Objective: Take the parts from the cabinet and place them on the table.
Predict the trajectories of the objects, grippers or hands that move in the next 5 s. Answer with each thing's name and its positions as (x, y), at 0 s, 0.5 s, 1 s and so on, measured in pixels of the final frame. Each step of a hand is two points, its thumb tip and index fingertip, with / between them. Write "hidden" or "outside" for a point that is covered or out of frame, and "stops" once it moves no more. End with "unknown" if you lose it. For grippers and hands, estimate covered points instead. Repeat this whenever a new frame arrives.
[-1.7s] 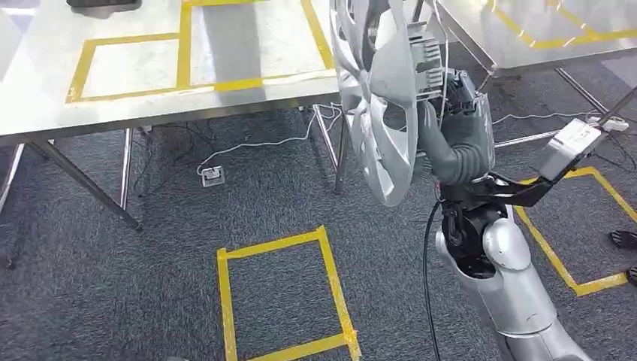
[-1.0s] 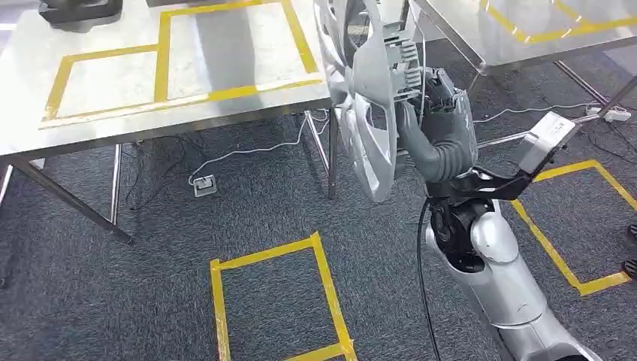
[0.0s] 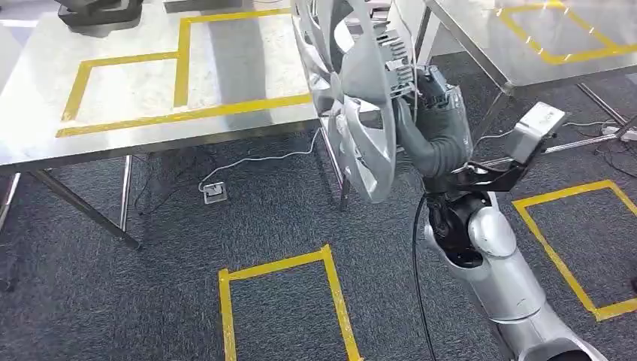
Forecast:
silver hubcap: (353, 87) (348, 90) (343, 94) (340, 98) (339, 103) (339, 107) (322, 107) (340, 110) (302, 113) (257, 111) (222, 132)
right robot hand: (401, 101)/(410, 78) (392, 107)/(400, 84) (384, 112)/(390, 91) (380, 117)/(386, 95) (381, 120)/(386, 98) (381, 123)/(386, 101) (383, 125)/(384, 103) (364, 125)/(370, 103) (356, 132)/(360, 110) (292, 133)/(297, 103) (244, 153)/(239, 120)

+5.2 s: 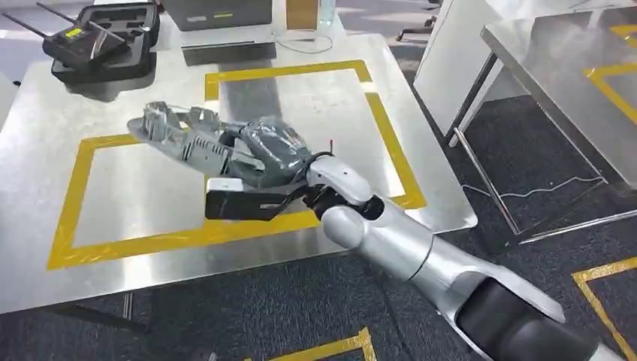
silver hubcap: (211, 148) (285, 150) (311, 154) (310, 157) (311, 159) (310, 159) (309, 160) (306, 160) (312, 161) (308, 152) (305, 143)
right robot hand: (229, 166)/(217, 134) (251, 172)/(257, 146) (281, 176)/(295, 152) (305, 166)/(313, 143) (325, 143)/(322, 121) (383, 136)/(377, 123) (434, 138)/(426, 118) (450, 147)/(459, 93) (447, 150)/(457, 97) (472, 137)/(449, 95) (497, 125)/(441, 93)

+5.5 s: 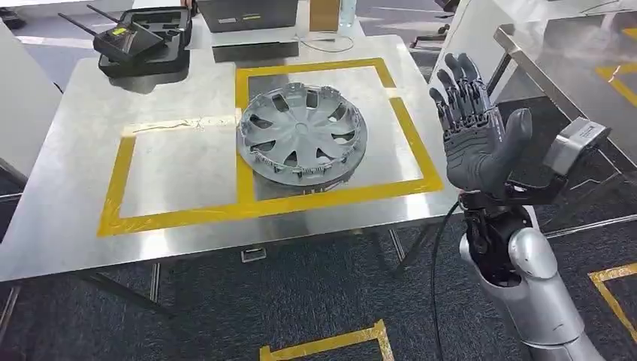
silver hubcap: (302, 135) (312, 129) (320, 123) (320, 122) (321, 122) (314, 120) (307, 119) (292, 119) (249, 124) (208, 131) (154, 153)
right robot hand: (522, 113)/(433, 92) (526, 111)/(437, 91) (526, 109)/(437, 91) (508, 106)/(423, 91) (518, 110)/(432, 94) (512, 110)/(429, 94) (507, 110)/(426, 94) stops

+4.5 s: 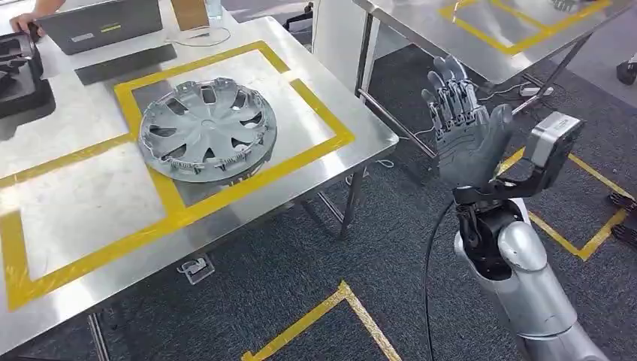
silver hubcap: (208, 131) (154, 153) (107, 173) (62, 206) (20, 252) hidden hidden hidden hidden hidden hidden
right robot hand: (504, 109)/(425, 93) (506, 110)/(427, 94) (515, 112)/(434, 95) (536, 113)/(453, 95) (518, 110)/(439, 94) (518, 111)/(438, 95) (525, 113)/(444, 96) (532, 116)/(449, 98) (519, 111)/(438, 94) (526, 113)/(445, 95) (521, 111)/(441, 95)

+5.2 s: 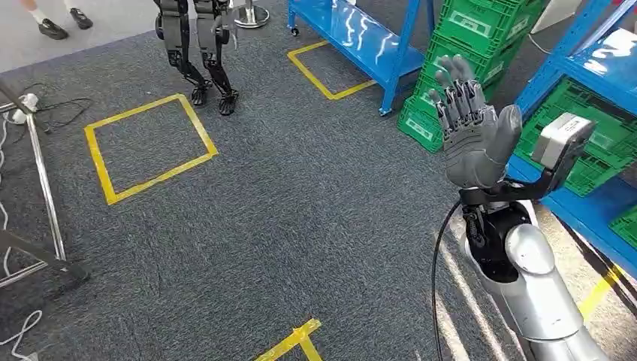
right robot hand: (512, 109)/(433, 94) (531, 116)/(448, 96) (514, 110)/(433, 95) (535, 118)/(451, 98) (516, 112)/(435, 94) (531, 114)/(447, 96) (535, 115)/(451, 97) (536, 116)/(453, 98) (520, 110)/(439, 95) stops

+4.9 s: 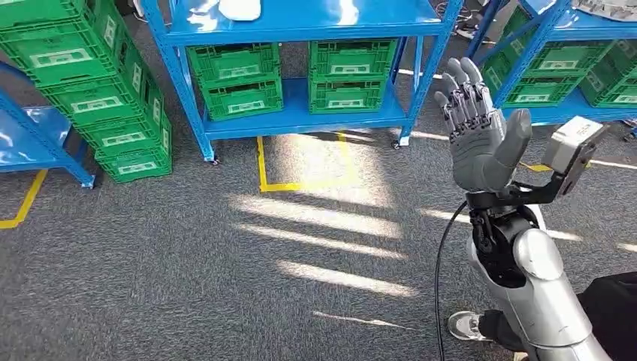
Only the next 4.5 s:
right robot hand: (522, 113)/(440, 96) (511, 109)/(431, 95) (508, 108)/(429, 95) (504, 108)/(426, 95) (509, 109)/(430, 95) (524, 113)/(443, 96) (518, 111)/(438, 95) (513, 109)/(433, 94) (508, 108)/(428, 94) (516, 110)/(435, 96)

